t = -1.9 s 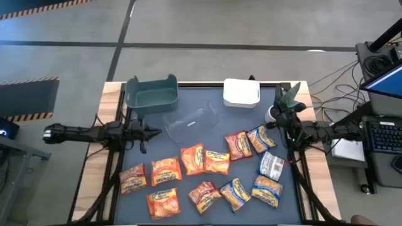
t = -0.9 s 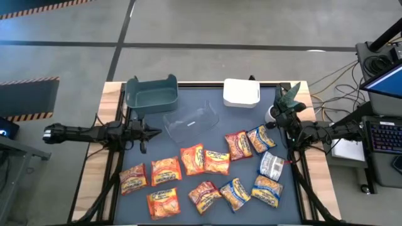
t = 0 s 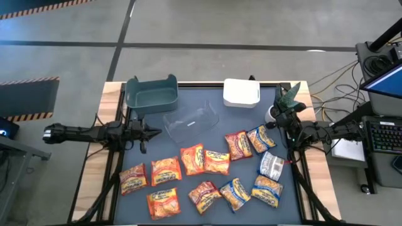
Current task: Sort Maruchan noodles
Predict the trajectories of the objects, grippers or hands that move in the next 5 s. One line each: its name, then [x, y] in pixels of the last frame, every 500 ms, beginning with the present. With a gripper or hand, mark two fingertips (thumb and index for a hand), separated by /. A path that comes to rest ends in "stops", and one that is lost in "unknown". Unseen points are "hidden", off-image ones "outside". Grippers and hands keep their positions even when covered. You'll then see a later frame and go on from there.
robot's left gripper: [162, 131]/[162, 131] [162, 131]/[162, 131] [162, 130]/[162, 130] [155, 121]/[155, 121] [161, 119]/[161, 119] [174, 118]/[174, 118] [179, 124]/[179, 124] [172, 142]/[172, 142] [172, 171]/[172, 171] [174, 178]/[175, 180] [175, 179]/[175, 183]
robot's right gripper: [273, 102]/[273, 102] [273, 102]/[273, 102] [273, 102]/[273, 102] [269, 104]/[269, 104] [268, 104]/[268, 104] [255, 119]/[255, 119] [254, 125]/[254, 125] [267, 104]/[267, 104] [271, 97]/[271, 97] stops

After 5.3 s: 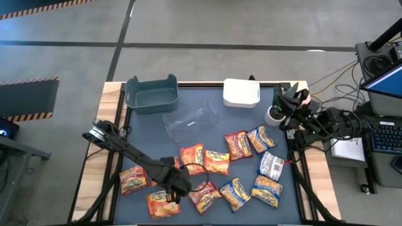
orange Maruchan noodle packet: [166, 171] [166, 171] [165, 171] [164, 171] [163, 171] [164, 168] [168, 141] [169, 109] [156, 92] [152, 91] [157, 95]
robot's left gripper: [173, 178]/[174, 185] [172, 176]/[172, 183] [179, 173]/[179, 182] [177, 172]/[177, 179] [176, 175]/[176, 175] [177, 171]/[177, 171] [175, 138]/[175, 138] [182, 117]/[182, 117] [169, 90]/[169, 90] [166, 89]/[166, 89] [169, 96]/[169, 96]

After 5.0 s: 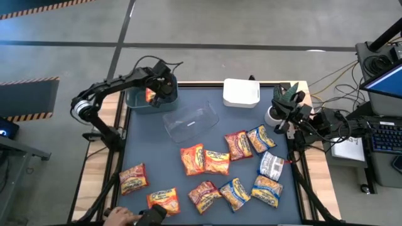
human hand: [133, 224]/[142, 216] [133, 224]/[144, 212] [129, 225]/[134, 220] outside outside outside outside outside outside outside outside
robot's left gripper: [169, 95]/[169, 95] [168, 94]/[167, 96] [166, 82]/[166, 86] [181, 102]/[181, 104] [193, 132]/[193, 135] [198, 137]/[198, 140] [201, 137]/[201, 140] [217, 144]/[217, 147] [228, 149]/[228, 152] [233, 152]/[233, 154] [233, 149]/[233, 151]
robot's right gripper: [263, 104]/[263, 104] [263, 104]/[263, 104] [263, 104]/[263, 104] [263, 104]/[263, 104] [250, 114]/[250, 114] [240, 131]/[240, 131] [245, 146]/[245, 146] [256, 150]/[256, 150] [253, 151]/[255, 150] [248, 154]/[255, 149] [244, 153]/[252, 148]

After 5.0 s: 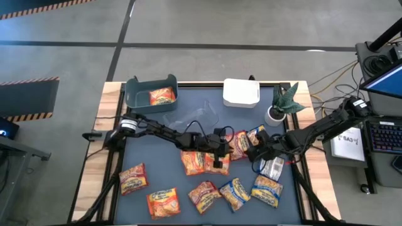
dark red Maruchan noodle packet: [238, 145] [238, 145] [236, 145] [236, 145] [236, 145] [235, 145] [235, 144] [234, 144] [228, 140] [225, 111] [233, 88]
robot's left gripper: [233, 149]/[233, 151] [234, 149]/[234, 151] [230, 149]/[230, 151] [229, 149]/[229, 151] [228, 150]/[228, 151] [228, 150]/[228, 151] [229, 150]/[229, 151] [229, 147]/[229, 149] [214, 139]/[214, 141] [200, 127]/[200, 129] [193, 127]/[193, 129]
robot's right gripper: [244, 152]/[252, 148] [245, 151]/[253, 146] [243, 148]/[252, 144] [241, 146]/[249, 142] [236, 149]/[244, 145] [236, 148]/[241, 145] [236, 147]/[239, 146] [237, 146]/[239, 144] [230, 143]/[232, 141] [228, 117]/[231, 115] [231, 86]/[235, 85]

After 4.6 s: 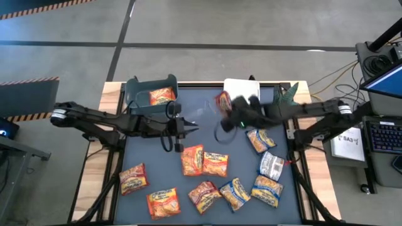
dark red Maruchan noodle packet: [224, 104] [235, 84] [234, 87] [231, 87] [231, 89] stops
robot's left gripper: [198, 126]/[198, 128] [192, 126]/[192, 128] [190, 125]/[190, 127] [189, 123]/[189, 125] [189, 122]/[189, 124] [189, 122]/[189, 124] [189, 122]/[189, 123] [189, 122]/[189, 123] [188, 122]/[189, 124] [187, 133]/[188, 135] [182, 160]/[182, 162]
robot's right gripper: [227, 108]/[231, 105] [234, 87]/[238, 86] [233, 87]/[237, 86] [231, 85]/[235, 84] [230, 88]/[234, 88] [228, 91]/[233, 91] [224, 92]/[231, 91] [226, 89]/[233, 87] [219, 103]/[224, 100] [223, 134]/[224, 132] [218, 150]/[218, 148]

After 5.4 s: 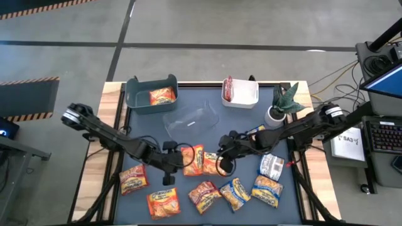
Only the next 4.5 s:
robot's left gripper: [182, 166]/[182, 168] [187, 168]/[187, 170] [189, 169]/[189, 171] [187, 169]/[187, 171] [185, 169]/[185, 170] [185, 170]/[185, 171] [177, 161]/[179, 166] [182, 158]/[186, 167] [188, 161]/[190, 168] [189, 164]/[190, 167]
robot's right gripper: [217, 155]/[217, 153] [209, 159]/[212, 152] [202, 158]/[208, 147] [199, 157]/[205, 146] [195, 157]/[201, 147] [195, 157]/[201, 147] stops

